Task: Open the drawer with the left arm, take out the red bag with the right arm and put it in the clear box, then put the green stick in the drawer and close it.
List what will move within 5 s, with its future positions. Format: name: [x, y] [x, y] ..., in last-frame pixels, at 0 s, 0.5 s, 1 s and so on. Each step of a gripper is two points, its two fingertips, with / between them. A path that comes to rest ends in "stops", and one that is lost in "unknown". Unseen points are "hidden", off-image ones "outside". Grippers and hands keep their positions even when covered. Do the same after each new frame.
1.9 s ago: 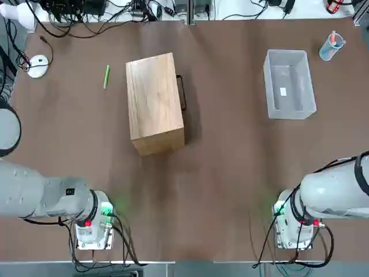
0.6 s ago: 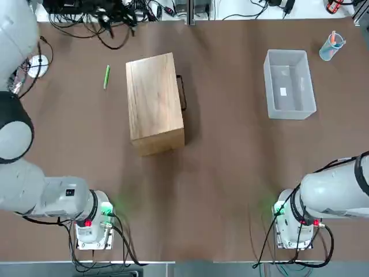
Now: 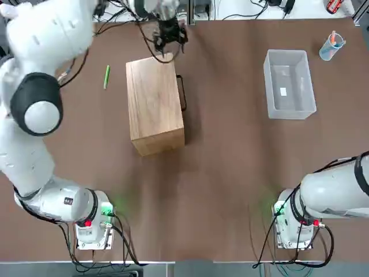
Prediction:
wooden drawer with black handle: [161, 99] [161, 99] [161, 99] [161, 99] [161, 99] [170, 97] [178, 96] [184, 95] [188, 94] stops
small red bag: hidden hidden hidden hidden hidden [176, 82] [182, 81] [187, 80] stops
left gripper: [163, 57]/[183, 53] [188, 74]/[205, 69] [186, 89]/[202, 87] [183, 90]/[199, 88] [184, 92]/[188, 92] [191, 94]/[195, 93] [200, 93]/[203, 93] [206, 92]/[210, 92] [208, 90]/[219, 86] [190, 71]/[207, 68] [155, 43]/[173, 39]
right gripper: outside outside outside outside outside [284, 18]/[303, 17] [283, 20]/[301, 19] [279, 23]/[297, 26] [274, 20]/[291, 30] [265, 20]/[281, 33] [233, 31]/[248, 44]

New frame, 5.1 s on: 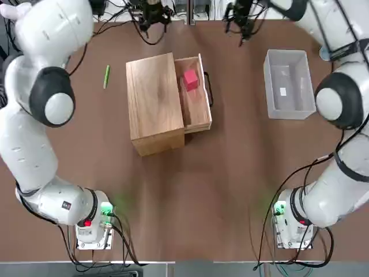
small red bag: [190, 80] [190, 80] [190, 80] [190, 80] [190, 80] [189, 80] [189, 81] [188, 79] [187, 70] [231, 43] [268, 57]
green stick: [107, 77] [107, 77] [107, 77] [107, 77] [107, 77] [106, 76] [102, 59] [97, 41] [89, 27] [96, 29] [144, 44]
left gripper: [147, 38]/[165, 33] [118, 42]/[135, 38] [99, 53]/[115, 49] [100, 67]/[113, 64] [100, 81]/[112, 80] [104, 78]/[108, 78] [100, 61]/[104, 61] [95, 43]/[100, 42] [86, 27]/[92, 26] [93, 29]/[99, 29] [141, 44]/[146, 43]
right gripper: [225, 33]/[240, 47] [202, 61]/[210, 71] [188, 77]/[192, 87] [190, 74]/[194, 85] [193, 71]/[196, 83] [191, 74]/[194, 87] [189, 79]/[191, 92] [188, 77]/[190, 90] [187, 68]/[190, 79] [227, 37]/[236, 48] [262, 54]/[273, 58]

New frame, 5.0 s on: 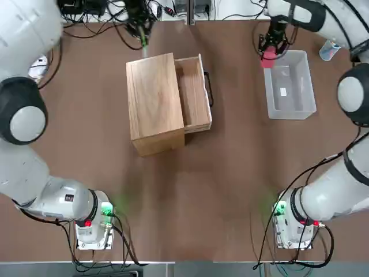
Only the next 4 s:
wooden drawer with black handle: [188, 94] [188, 94] [188, 94] [188, 94] [188, 94] [188, 94] [176, 96] [164, 98] [161, 99]
small red bag: [268, 57] [282, 69] [286, 79] [283, 86] [282, 89] [282, 89] [282, 89] hidden [282, 89]
green stick: [144, 44] [174, 58] [188, 69] [193, 79] [197, 86] [198, 89] hidden hidden hidden
left gripper: [141, 44]/[146, 43] [171, 58]/[177, 57] [184, 69]/[191, 68] [185, 79]/[195, 77] [173, 68]/[189, 66] [142, 39]/[160, 35] [94, 23]/[113, 20] [65, 22]/[86, 21] [60, 22]/[81, 22]
right gripper: [262, 54]/[273, 58] [275, 67]/[288, 71] [268, 68]/[281, 73] [247, 61]/[261, 68] [229, 72]/[236, 77] [215, 87]/[217, 91] [197, 98]/[199, 102] [187, 97]/[188, 101] [221, 72]/[225, 77]

